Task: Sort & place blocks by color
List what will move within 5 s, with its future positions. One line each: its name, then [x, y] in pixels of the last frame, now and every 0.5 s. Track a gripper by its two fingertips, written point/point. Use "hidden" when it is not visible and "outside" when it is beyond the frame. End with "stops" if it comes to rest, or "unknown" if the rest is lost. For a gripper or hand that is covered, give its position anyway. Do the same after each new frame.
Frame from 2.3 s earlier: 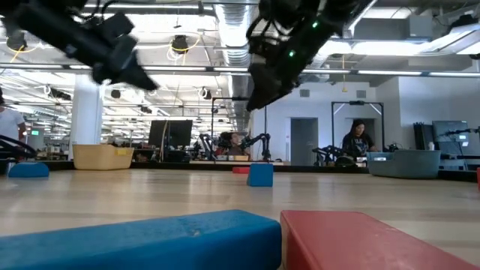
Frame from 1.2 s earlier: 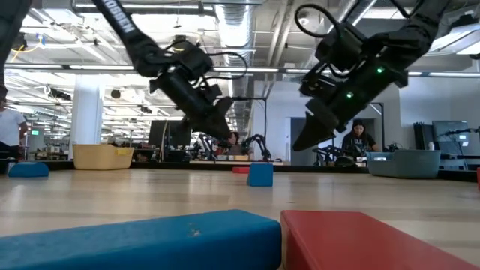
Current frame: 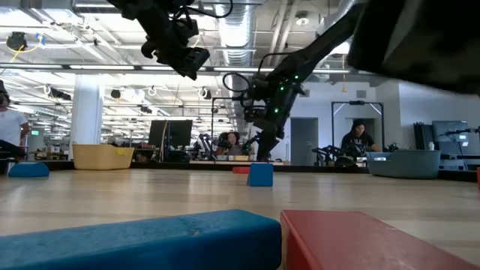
robot's left gripper: [185, 75]/[194, 79] [184, 76]/[193, 79] [182, 76]/[191, 80] [183, 76]/[192, 80] [177, 82]/[185, 87] [173, 85]/[181, 90] [179, 87]/[188, 91] stops
robot's right gripper: [258, 161]/[258, 161] [267, 174]/[267, 174] [256, 156]/[256, 156] [244, 150]/[244, 150] [243, 146]/[243, 146] [243, 122]/[243, 122] [238, 144]/[238, 145] [243, 162]/[243, 162] [264, 173]/[264, 173] [247, 150]/[247, 150] [243, 153]/[243, 153]

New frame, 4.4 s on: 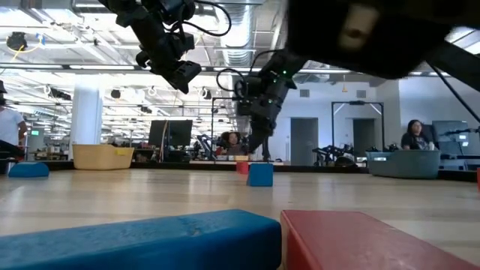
red block: [245, 168] [245, 168] [245, 168] [245, 168] [245, 168] [246, 168] [262, 168] [294, 168] [298, 168] stops
robot's left gripper: [177, 88]/[186, 92] [178, 88]/[186, 92] [178, 88]/[186, 92] [178, 88]/[186, 92] [177, 90]/[185, 94] [177, 90]/[186, 94] [179, 91]/[188, 94] [178, 91]/[187, 95] [161, 93]/[169, 98] [187, 116]/[194, 117] [193, 124]/[201, 123]
robot's right gripper: [251, 151]/[251, 151] [241, 152]/[241, 152] [241, 155]/[241, 155] [251, 158]/[251, 158] [238, 147]/[238, 147] [236, 150]/[236, 150] [246, 160]/[246, 160] [286, 169]/[286, 169] [291, 129]/[292, 130] [302, 160]/[309, 162] [302, 174]/[306, 174]

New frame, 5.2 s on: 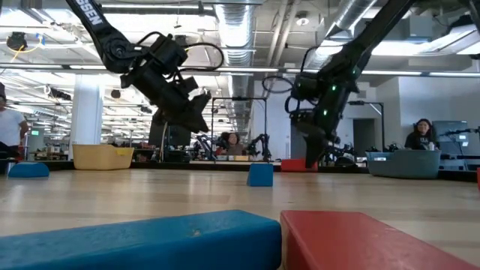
red block: [299, 165] [360, 121] [397, 141] hidden hidden hidden hidden hidden hidden hidden hidden
red block: [478, 178] [478, 178] [478, 178] [478, 178] [478, 178] [478, 178] [478, 178] [478, 178] [477, 176] [398, 154] [356, 127]
robot's left gripper: [199, 132]/[207, 131] [202, 133]/[210, 132] [207, 108]/[215, 106] [189, 71]/[196, 69] [194, 42]/[199, 38] [209, 53]/[212, 53] [238, 34]/[242, 32] [243, 31]/[243, 28] [247, 33]/[249, 28] [286, 47]/[288, 36] [294, 79]/[298, 62]
robot's right gripper: [307, 167]/[308, 167] [369, 124]/[372, 123] [401, 157]/[406, 155] [394, 159]/[406, 155] [374, 140]/[383, 140] [470, 143]/[478, 147] outside outside outside [406, 162]/[401, 159] [353, 130]/[356, 128]

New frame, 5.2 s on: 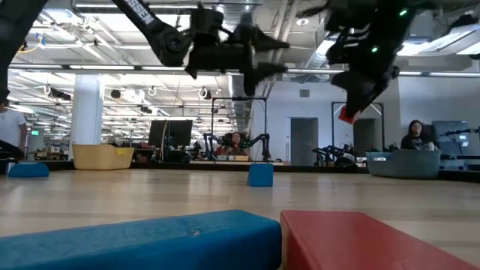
red block: [349, 115] [381, 128] hidden hidden hidden hidden hidden hidden hidden hidden hidden
red block: [360, 248] [360, 248] [360, 248] [360, 248] [360, 248] [364, 245] [385, 230] [406, 216] [418, 206] [403, 203] [374, 199]
robot's left gripper: [286, 66]/[288, 46] [268, 51]/[269, 34] [263, 56]/[265, 39] [254, 60]/[256, 46] [258, 41]/[252, 24] [260, 39]/[252, 17] [215, 23]/outside [190, 27]/[195, 6] [177, 17]/outside [171, 11]/outside [171, 11]/outside
robot's right gripper: [349, 117]/[355, 114] [383, 131]/[391, 126] [396, 152]/[411, 145] [366, 137]/[381, 128] [299, 114]/[310, 125] [299, 134]/[288, 149] [352, 167]/[257, 171] [446, 265]/[364, 243] [394, 118]/[360, 124] [465, 198]/[393, 187] [383, 158]/[324, 139]

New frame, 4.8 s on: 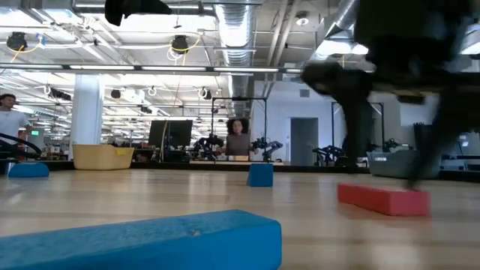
red block: [383, 200] [361, 198] [340, 197] [314, 196] [287, 182] [338, 145] [366, 149] [389, 153] hidden hidden hidden
robot's left gripper: [171, 11]/outside [171, 10]/outside [172, 10]/outside [172, 10]/outside [172, 10]/outside [172, 11]/outside [172, 11]/outside [172, 11]/outside [172, 16]/outside [184, 36]/[192, 24] [203, 67]/[204, 67]
robot's right gripper: [412, 190]/[351, 172] [369, 158]/[313, 136] [356, 203]/[304, 184] [340, 206]/[292, 191] [324, 200]/[305, 195] [363, 132]/[354, 130] [390, 143]/[395, 139] [390, 157]/[402, 153] [352, 126]/[366, 127] [313, 97]/[322, 104] [264, 159]/[268, 155]

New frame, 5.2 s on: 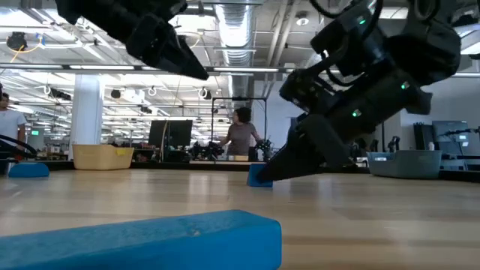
blue block: [260, 175] [256, 170] [261, 106] [267, 41] [263, 29] [257, 22] [255, 20] [255, 24] [241, 43] [162, 60] hidden
robot's left gripper: [208, 76]/[206, 77] [208, 82]/[208, 78] [224, 71]/[219, 62] [251, 36]/[248, 24] [253, 32]/[251, 20] [254, 27]/[252, 16] [253, 17]/[253, 15] [253, 17]/[253, 16] [246, 34]/[247, 33] [174, 54]/[174, 53] outside
robot's right gripper: [256, 180]/[261, 174] [259, 181]/[260, 180] [254, 99]/[254, 99] [268, 51]/[268, 51] [263, 37]/[263, 38] [256, 34]/[256, 35] [255, 33]/[255, 33] [255, 32]/[255, 34] [268, 72]/[270, 73] [281, 112]/[282, 115] [287, 122]/[287, 123]

